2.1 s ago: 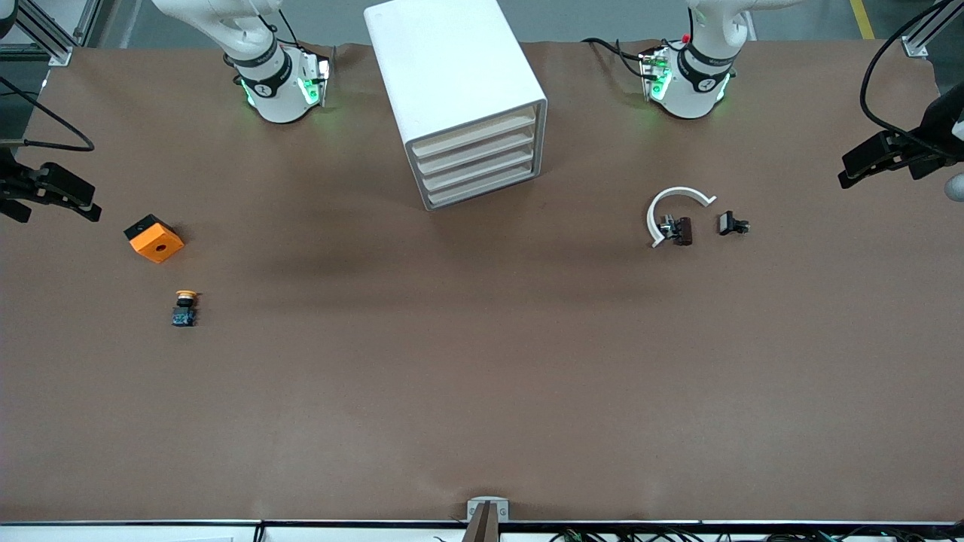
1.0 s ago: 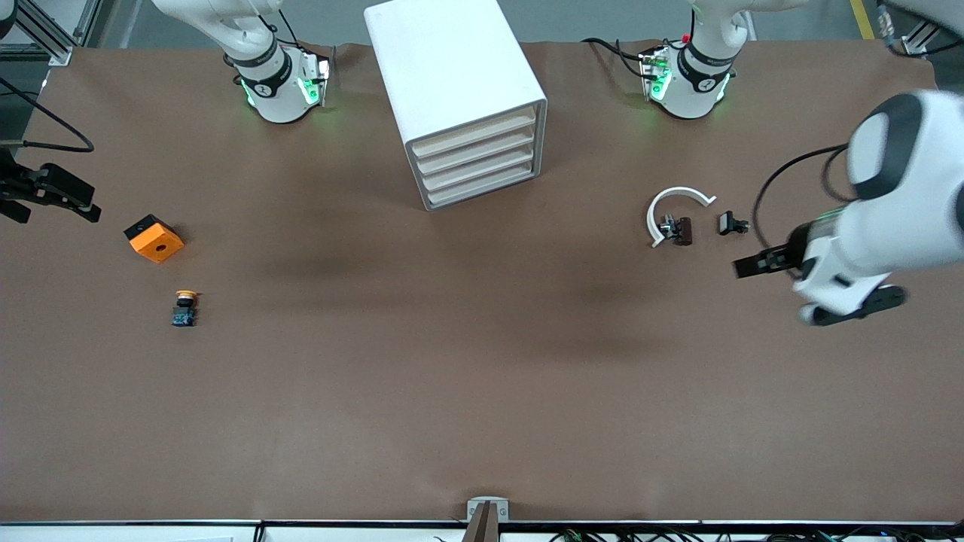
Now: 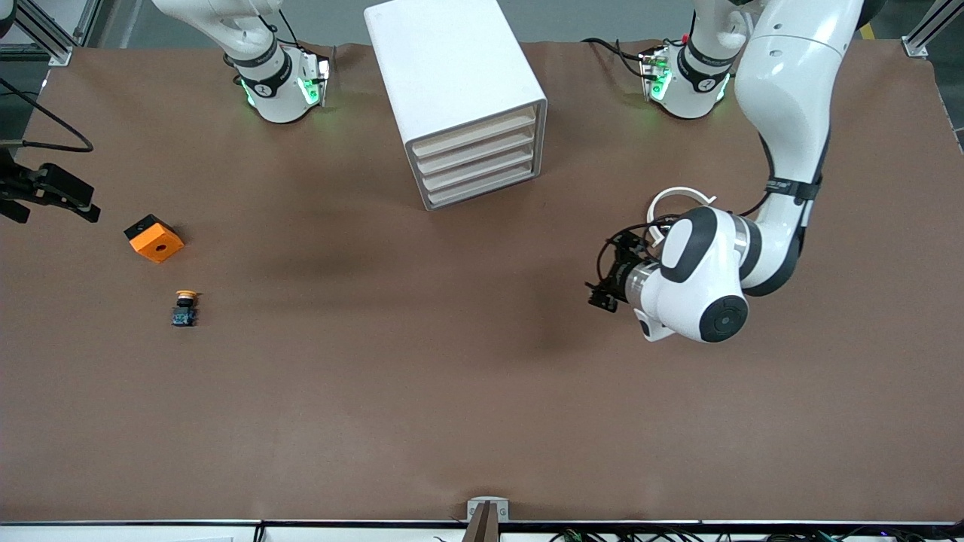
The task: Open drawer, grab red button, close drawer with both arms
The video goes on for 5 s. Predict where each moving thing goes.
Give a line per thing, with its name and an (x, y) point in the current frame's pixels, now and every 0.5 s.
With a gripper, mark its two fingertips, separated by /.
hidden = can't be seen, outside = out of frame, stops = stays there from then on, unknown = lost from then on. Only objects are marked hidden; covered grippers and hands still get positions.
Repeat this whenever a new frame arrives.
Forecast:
white drawer: (459, 99) (459, 99) (459, 99) (459, 99) (459, 99) (466, 116) (474, 133) (480, 151) stops
robot's left gripper: (590, 280)/(609, 241) (544, 257)/(554, 216) (497, 212)/(496, 176) (496, 190)/(492, 158) (484, 163)/(481, 144) (478, 147)/(477, 141) (494, 175)/(494, 172) (506, 212)/(503, 198) (554, 273)/(547, 239) (622, 291)/(619, 248) (636, 295)/(646, 251)
robot's right gripper: (29, 217)/(95, 216) (28, 217)/(94, 216) (28, 217)/(94, 216) (28, 217)/(94, 216) (27, 217)/(93, 216) (27, 217)/(93, 216) (44, 220)/(108, 221) (244, 201)/(296, 221) (370, 197)/(410, 226) (429, 183)/(460, 217) (460, 173)/(488, 206)

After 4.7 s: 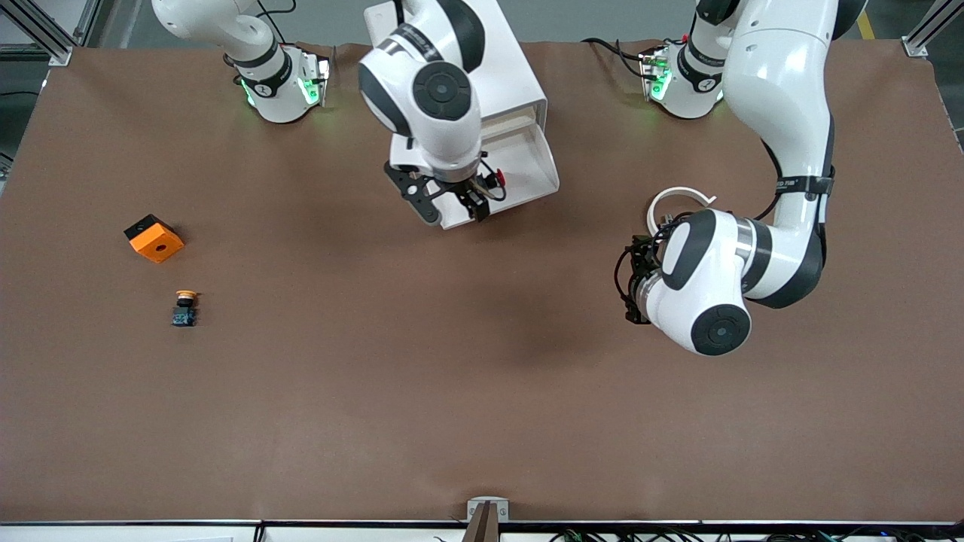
white drawer: (480, 152) (480, 152) (480, 152) (480, 152) (480, 152) (480, 152) (480, 152) (479, 147) (476, 141) (468, 122) (459, 99)
red push button: (484, 184) (484, 184) (484, 184) (484, 188) (484, 193) (391, 221) (283, 257) (245, 277) (229, 292) (224, 304) (230, 307)
robot's left gripper: (627, 292)/(631, 248) (639, 296)/(653, 253) (650, 295)/(683, 257) (656, 288)/(700, 259) (663, 284)/(711, 260) (622, 291)/(668, 272) (581, 277)/(624, 265) (530, 248)/(570, 236) (507, 223)/(545, 211) (480, 188)/(518, 176) (473, 166)/(509, 153)
robot's right gripper: (445, 178)/(474, 212) (462, 171)/(490, 203) (460, 173)/(486, 205) (462, 180)/(481, 203) (468, 190)/(480, 205) (369, 223)/(386, 238) (260, 269)/(282, 274) (217, 310)/(237, 310) (197, 316)/(217, 313) (216, 319)/(234, 316) (216, 319)/(234, 315)

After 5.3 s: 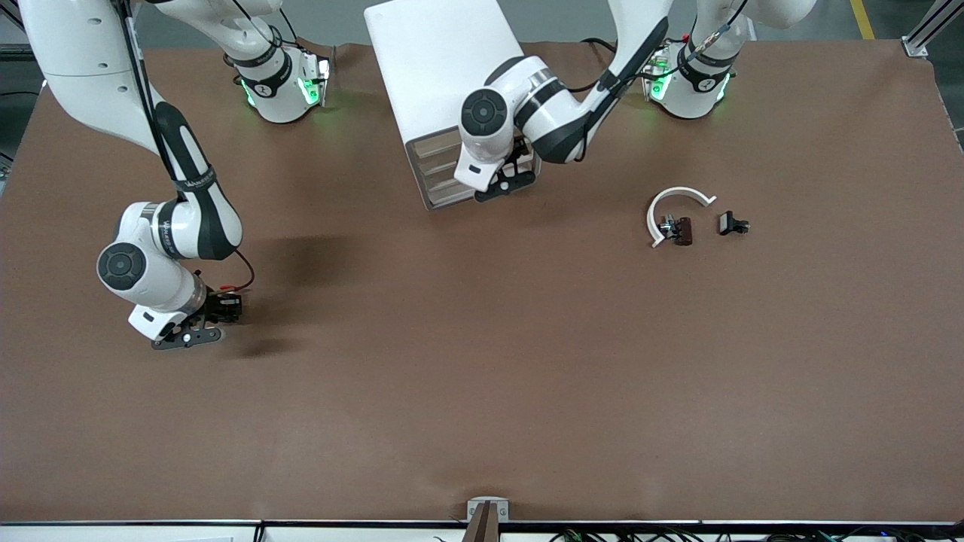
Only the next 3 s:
robot's left gripper: (475, 170)/(511, 156) (548, 257)/(583, 235) (653, 298)/(693, 278) (740, 272)/(789, 253) (813, 218)/(874, 210) (820, 164)/(886, 159) (812, 159)/(876, 154)
robot's right gripper: (214, 319)/(232, 316) (212, 321)/(234, 318) (155, 301)/(203, 297) (99, 255)/(156, 250) (55, 216)/(118, 213) (41, 212)/(105, 208) (36, 211)/(102, 208)

